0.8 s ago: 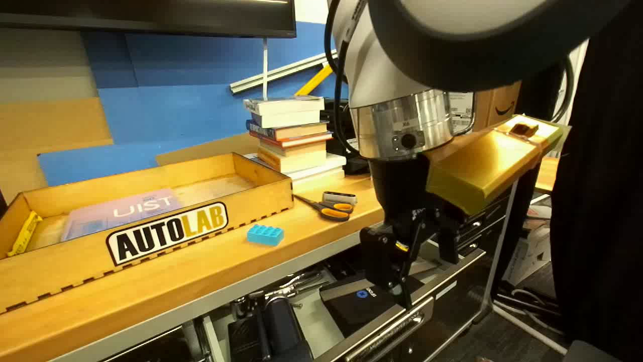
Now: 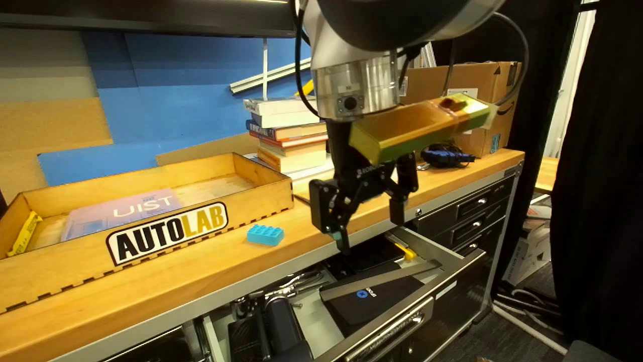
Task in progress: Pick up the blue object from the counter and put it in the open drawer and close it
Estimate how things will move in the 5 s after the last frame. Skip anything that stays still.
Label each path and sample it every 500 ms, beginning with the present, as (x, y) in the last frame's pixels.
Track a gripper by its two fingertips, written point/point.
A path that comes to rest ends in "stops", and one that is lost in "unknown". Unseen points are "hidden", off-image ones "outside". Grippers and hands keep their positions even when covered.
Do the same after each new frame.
blue toy brick: (265, 235) (265, 235) (266, 235) (272, 235) (308, 254) (364, 289) (387, 301) (409, 318) (431, 336) (448, 349) hidden
black tool drawer with metal handle: (347, 305) (347, 305) (347, 305) (347, 305) (347, 305) (347, 305) (349, 306) (360, 312) (370, 317) (378, 322) (380, 323)
gripper: (395, 223)/(347, 249) (326, 208)/(282, 229) (287, 219)/(246, 239) (280, 230)/(260, 240) (306, 240)/(292, 250) (378, 290)/(363, 301) (396, 289)/(367, 300) (442, 320)/(394, 338) (444, 322)/(391, 333) (483, 340)/(427, 361) outside

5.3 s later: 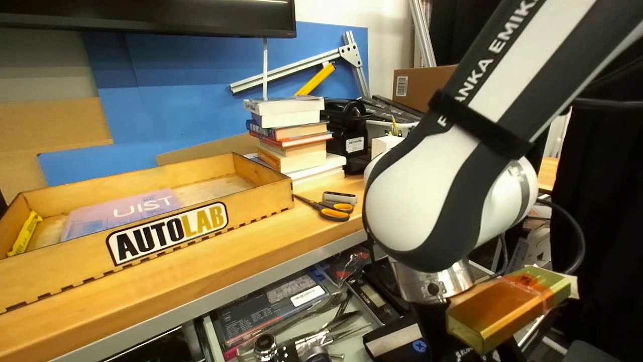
black tool drawer with metal handle: (380, 323) (357, 314) (334, 306) (315, 298) (310, 295) (309, 295) (308, 294) (305, 290) stops
gripper: outside outside (423, 329)/(370, 331) (393, 294)/(348, 287) (403, 294)/(360, 285) (417, 312)/(371, 310) (416, 314)/(374, 308) (403, 301)/(366, 292) (403, 297)/(358, 291) (433, 270)/(369, 287) (418, 170)/(362, 203)

